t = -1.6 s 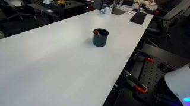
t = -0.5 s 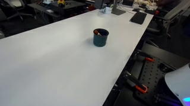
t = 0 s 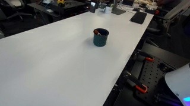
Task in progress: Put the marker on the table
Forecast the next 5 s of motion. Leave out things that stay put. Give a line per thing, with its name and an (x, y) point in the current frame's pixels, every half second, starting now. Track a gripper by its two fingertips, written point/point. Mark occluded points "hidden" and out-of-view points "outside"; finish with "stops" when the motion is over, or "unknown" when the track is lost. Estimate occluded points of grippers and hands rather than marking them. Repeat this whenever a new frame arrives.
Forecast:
gripper: (95, 8)/(92, 12) (94, 7)/(91, 11) (92, 17)/(90, 21) (95, 24)/(94, 28) (95, 26)/(94, 30) (95, 30)/(94, 34) (95, 32)/(94, 35) (96, 30)/(95, 34) (99, 30)/(97, 35) (99, 33)/(98, 35) (99, 33)/(99, 33)

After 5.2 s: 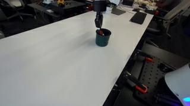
gripper: (99, 33)/(99, 33) (101, 31)/(99, 34) (102, 30)/(99, 34) (102, 30)/(100, 34) (102, 30)/(100, 34) (102, 31)/(101, 34) (102, 31)/(101, 34) (101, 33)/(101, 33) (102, 32)/(101, 34) (104, 29)/(103, 33) (103, 28)/(102, 33)

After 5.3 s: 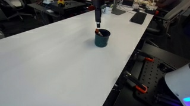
marker with red-brown cap: (101, 35) (101, 35) (101, 35) (101, 35) (101, 35) (101, 35) (99, 30) (99, 12) (96, 13) (93, 14) (91, 14)
gripper: (99, 23)/(99, 27) (95, 22)/(94, 27) (95, 27)/(95, 31) (97, 28)/(97, 31) (97, 30)/(97, 31) (97, 30)/(97, 31) (96, 26)/(96, 27) (98, 1)/(97, 2) outside outside (88, 12)/(88, 13)

